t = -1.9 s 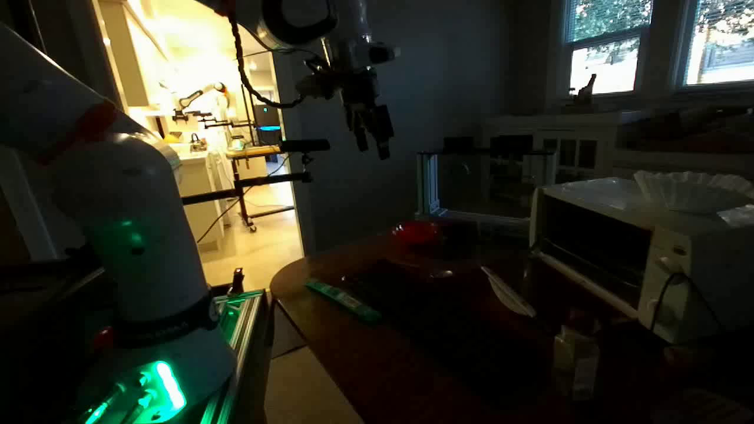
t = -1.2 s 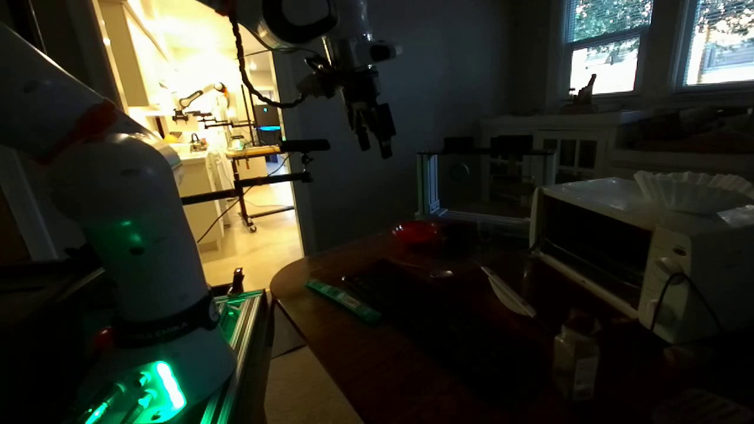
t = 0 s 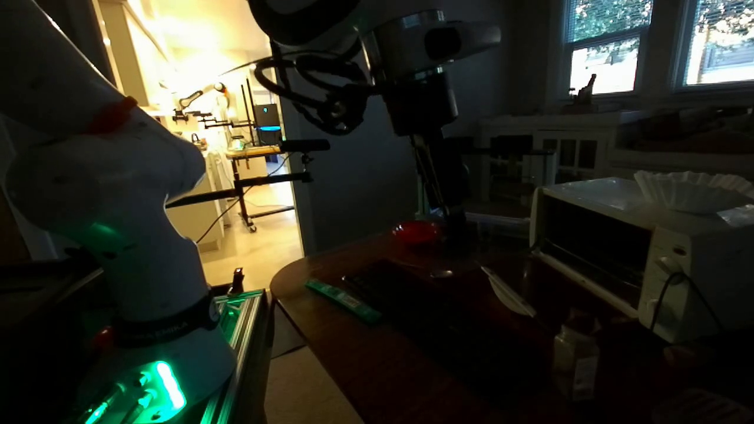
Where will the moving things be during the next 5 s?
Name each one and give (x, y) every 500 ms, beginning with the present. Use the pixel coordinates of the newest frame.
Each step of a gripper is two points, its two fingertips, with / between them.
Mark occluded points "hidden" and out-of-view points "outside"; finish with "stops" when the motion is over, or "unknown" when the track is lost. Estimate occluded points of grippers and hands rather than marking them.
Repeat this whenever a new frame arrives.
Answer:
black robot gripper: (444, 231)/(459, 245) (465, 280)/(480, 299) (478, 309)/(492, 330) (497, 332)/(512, 357) (520, 370)/(538, 396) (536, 397)/(556, 423) outside outside outside outside outside

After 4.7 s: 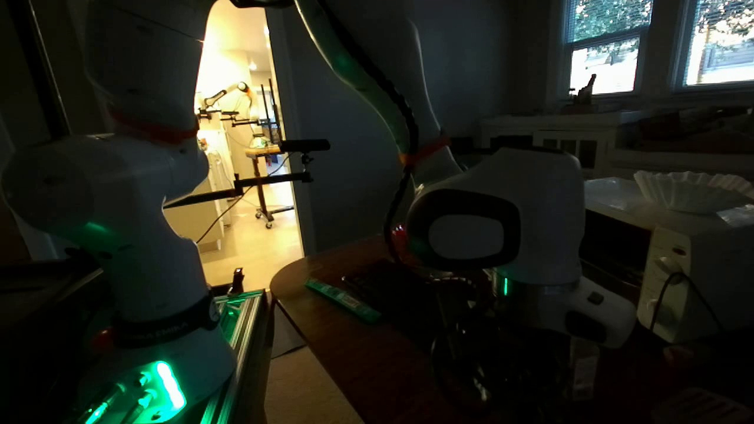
slotted spatula with red handle: (630, 420) (630, 420) (630, 420) (629, 419) (621, 407) (604, 388) (573, 393) (544, 397) (543, 405) (543, 413) (540, 419)
black robot gripper: outside outside outside outside (545, 410)/(553, 417) (526, 390)/(535, 399) (494, 387)/(502, 396) (465, 385)/(472, 394) (472, 393)/(479, 403) (479, 401)/(486, 412) (483, 406)/(490, 417)

